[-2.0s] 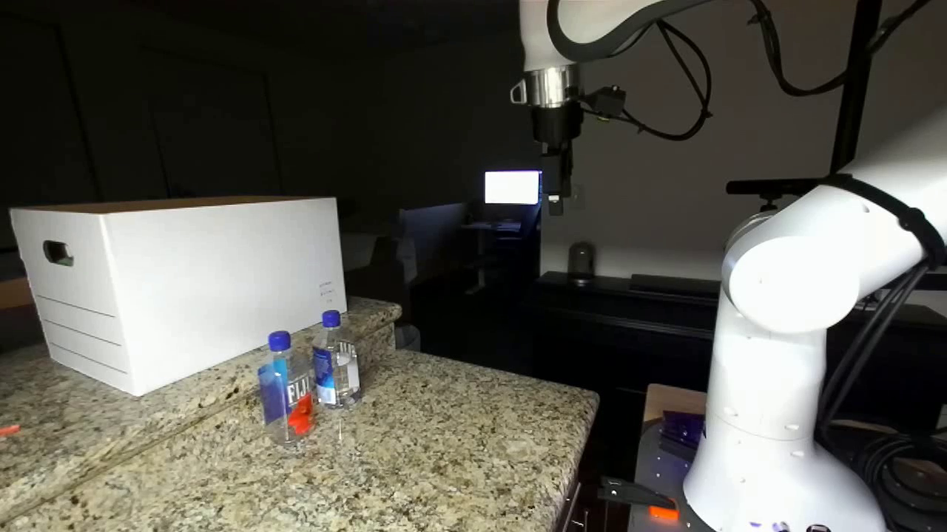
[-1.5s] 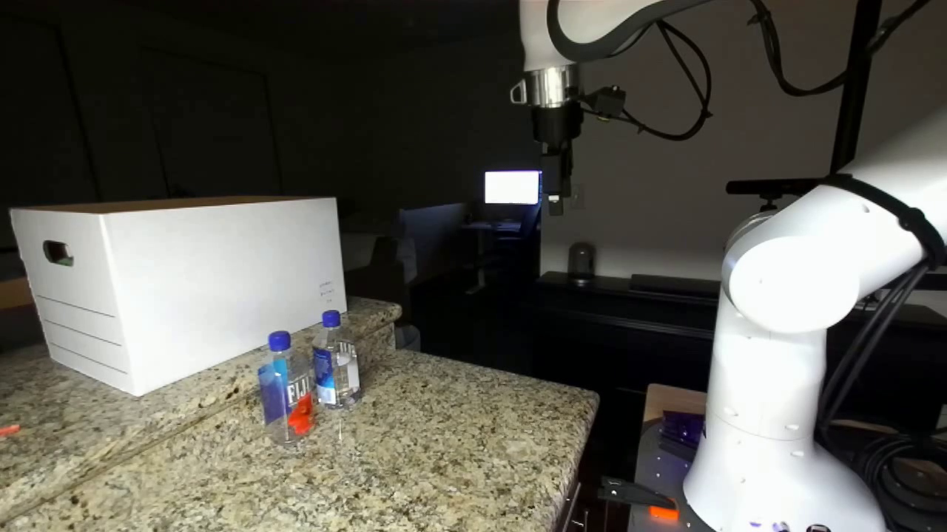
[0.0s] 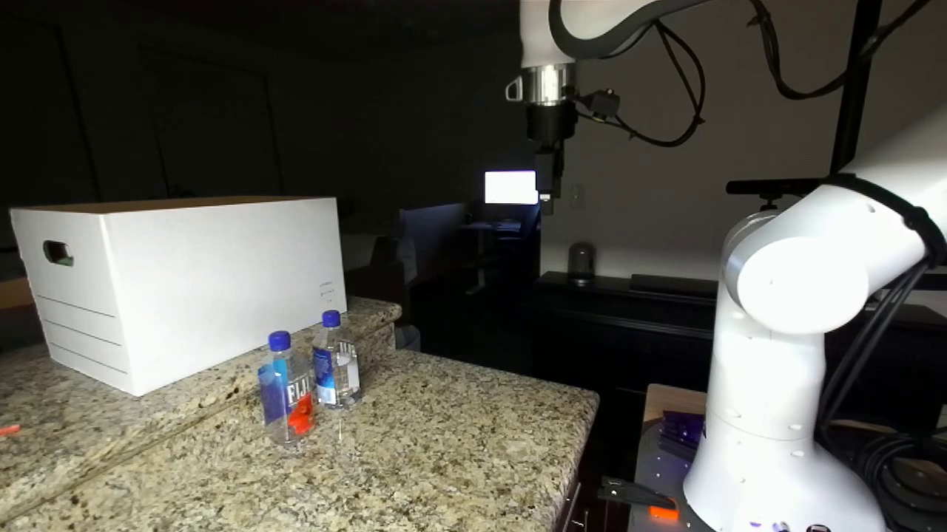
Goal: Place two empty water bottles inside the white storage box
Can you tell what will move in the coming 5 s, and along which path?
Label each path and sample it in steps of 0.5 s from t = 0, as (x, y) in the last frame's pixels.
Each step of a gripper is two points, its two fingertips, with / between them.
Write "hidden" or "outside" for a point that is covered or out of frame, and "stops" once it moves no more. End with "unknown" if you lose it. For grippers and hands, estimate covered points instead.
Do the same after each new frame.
gripper: (555, 198)/(547, 214) (535, 204)/(531, 215) (500, 206)/(497, 215) (500, 205)/(497, 214) (492, 201)/(488, 209) (446, 215)/(433, 220) (402, 252)/(383, 260) (397, 254)/(379, 263) (365, 280)/(342, 293) (352, 297)/(320, 310) (352, 309)/(318, 322)

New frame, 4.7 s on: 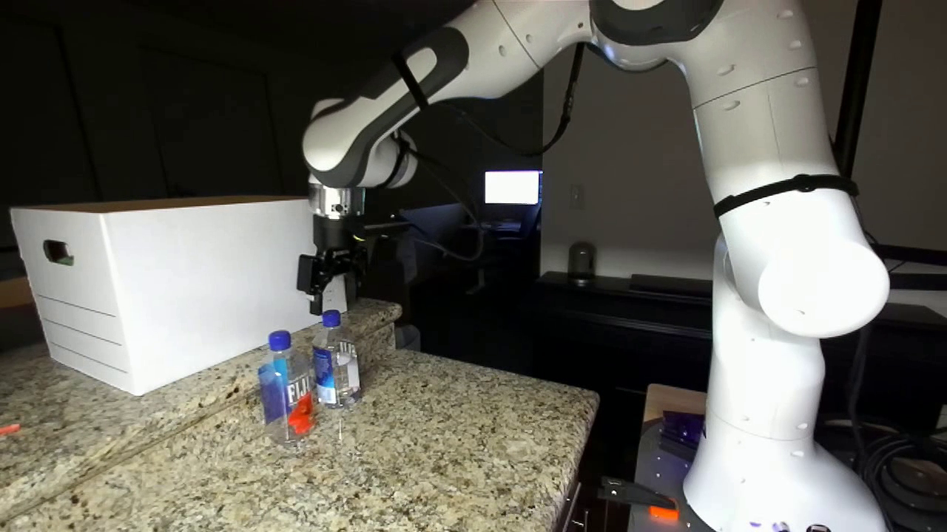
clear water bottle with blue cap: (336, 362) (336, 362) (334, 364) (333, 364) (333, 364) (333, 364) (330, 366) (332, 365) (342, 343) (333, 274) (311, 199)
gripper: (351, 301)/(318, 314) (350, 317)/(321, 328) (344, 326)/(332, 331) (343, 330)/(341, 331) (345, 321)/(329, 327) (342, 320)/(315, 331) (334, 328)/(321, 333) (336, 328)/(324, 334) (341, 304)/(330, 311) (335, 235)/(323, 240) (318, 154)/(304, 158)

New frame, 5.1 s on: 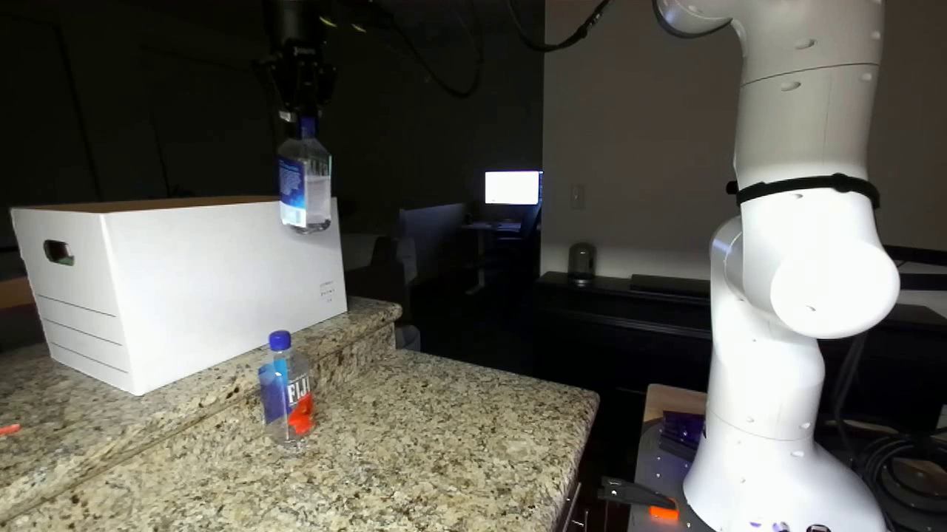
clear water bottle with blue cap: (305, 179) (254, 118) (224, 111) (222, 153) (215, 176) (209, 200) (212, 217) stops
gripper: (311, 135)/(295, 138) (262, 66)/(243, 67) (231, 56)/(210, 55) (235, 126)/(216, 126) (218, 155)/(199, 155) (213, 156)/(192, 157) (221, 137)/(174, 136) (239, 149)/(186, 145) (319, 186)/(279, 185) (357, 248)/(328, 252) (352, 300)/(332, 310)

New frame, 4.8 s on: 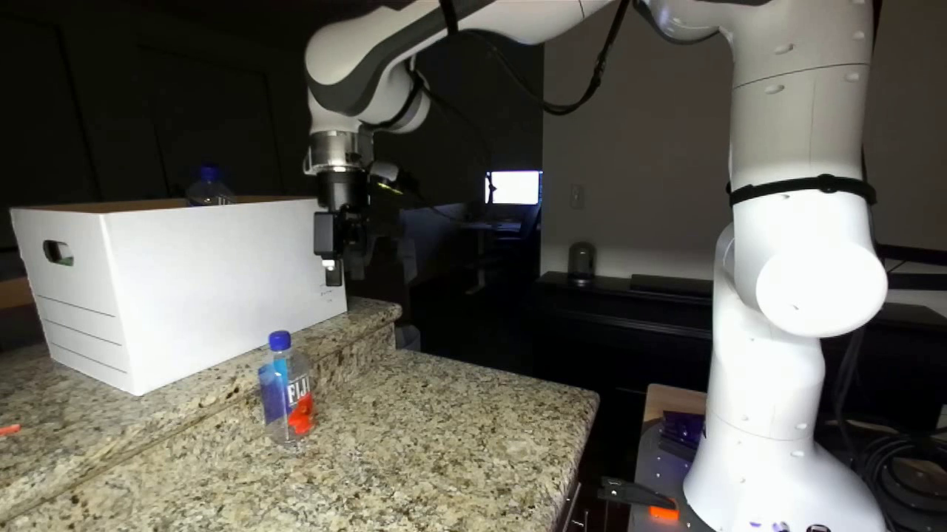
Fiji bottle with red flower label: (287, 392) (287, 392) (287, 392) (287, 392) (295, 388) (296, 387) (296, 387) (297, 386) (299, 385) (299, 372) (302, 315)
gripper: (358, 279)/(335, 286) (332, 324)/(313, 338) (298, 332)/(282, 355) (278, 346)/(269, 364) (273, 349)/(271, 354) (276, 340)/(270, 350) (284, 322)/(269, 344) (298, 326)/(283, 347) (296, 336)/(290, 346) (295, 333)/(288, 342) (296, 267)/(288, 275)

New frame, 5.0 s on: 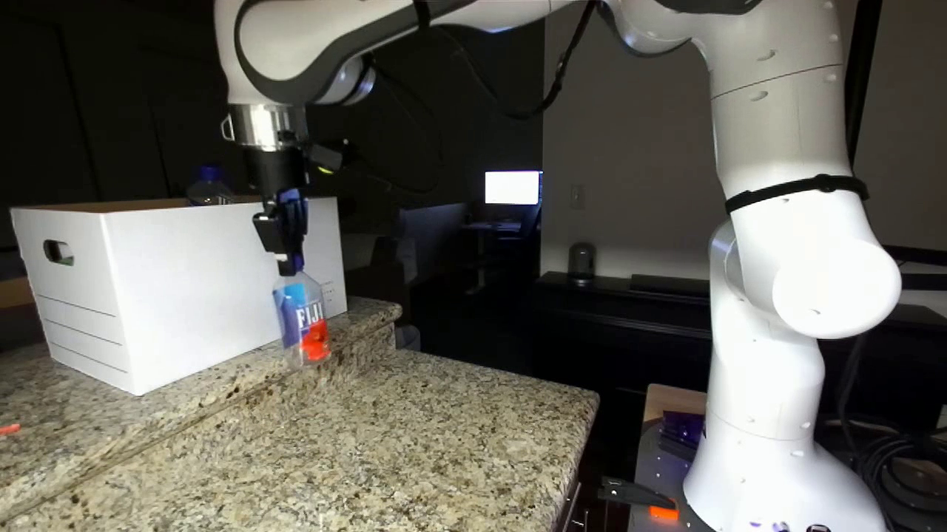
Fiji bottle with red flower label: (302, 315) (302, 229) (289, 121) (284, 131) (279, 141) (269, 158) (262, 174) (264, 184) (265, 193) stops
gripper: (296, 267)/(288, 275) (301, 175)/(290, 182) (298, 69)/(282, 73) (307, 44)/(290, 48) (301, 105)/(284, 106) (276, 128)/(258, 125) (292, 150)/(274, 147) (304, 162)/(281, 159) (317, 162)/(273, 157) (322, 149)/(277, 144) (369, 163)/(329, 159)

